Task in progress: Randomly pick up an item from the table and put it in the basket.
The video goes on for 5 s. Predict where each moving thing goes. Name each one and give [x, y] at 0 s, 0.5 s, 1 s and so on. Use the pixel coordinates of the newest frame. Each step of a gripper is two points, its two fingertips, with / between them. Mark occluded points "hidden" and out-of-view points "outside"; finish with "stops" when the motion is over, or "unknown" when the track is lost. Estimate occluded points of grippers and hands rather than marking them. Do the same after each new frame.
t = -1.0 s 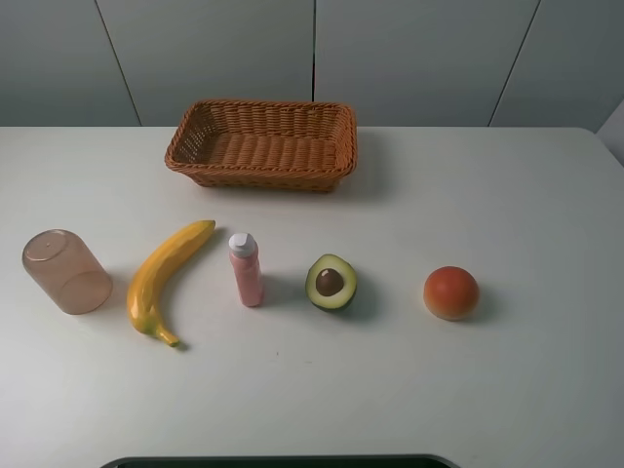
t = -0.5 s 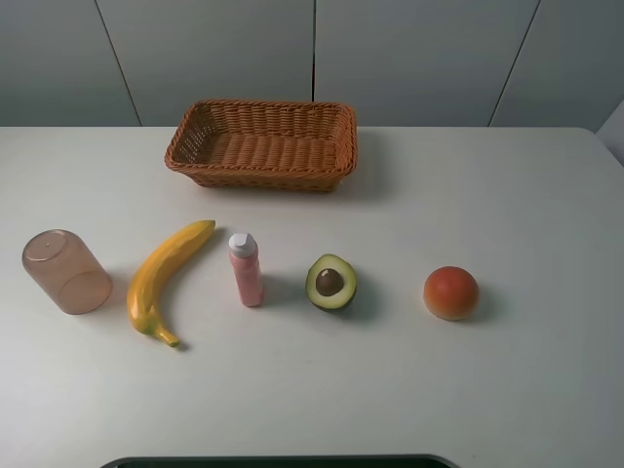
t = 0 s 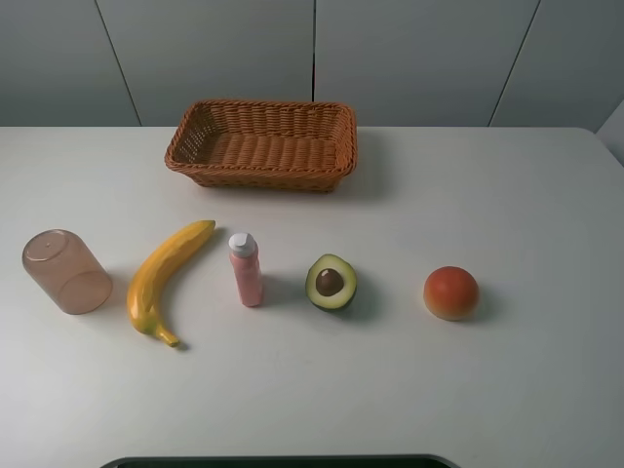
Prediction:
halved avocado: [331, 283] [331, 283] [331, 283] [331, 283] [331, 283] [331, 283] [331, 283] [331, 283] [330, 284] [330, 258] [327, 116]
black robot gripper: outside outside outside outside [332, 163]/[409, 146] [303, 256]/[380, 241] [290, 292]/[364, 277] [290, 303]/[362, 286] [304, 303]/[351, 292] [304, 277]/[352, 264] [298, 137]/[350, 121]

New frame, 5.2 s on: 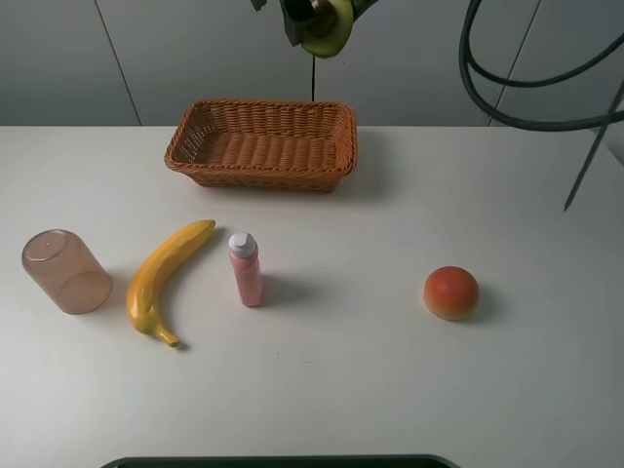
halved avocado: [325, 23] [276, 47] [279, 127] [280, 137] stops
black robot gripper: [294, 45]/[349, 26] [255, 56]/[293, 45] [262, 132]/[298, 125] [259, 141]/[305, 130] [254, 143]/[315, 127] [285, 17]/[356, 0] outside outside outside outside outside

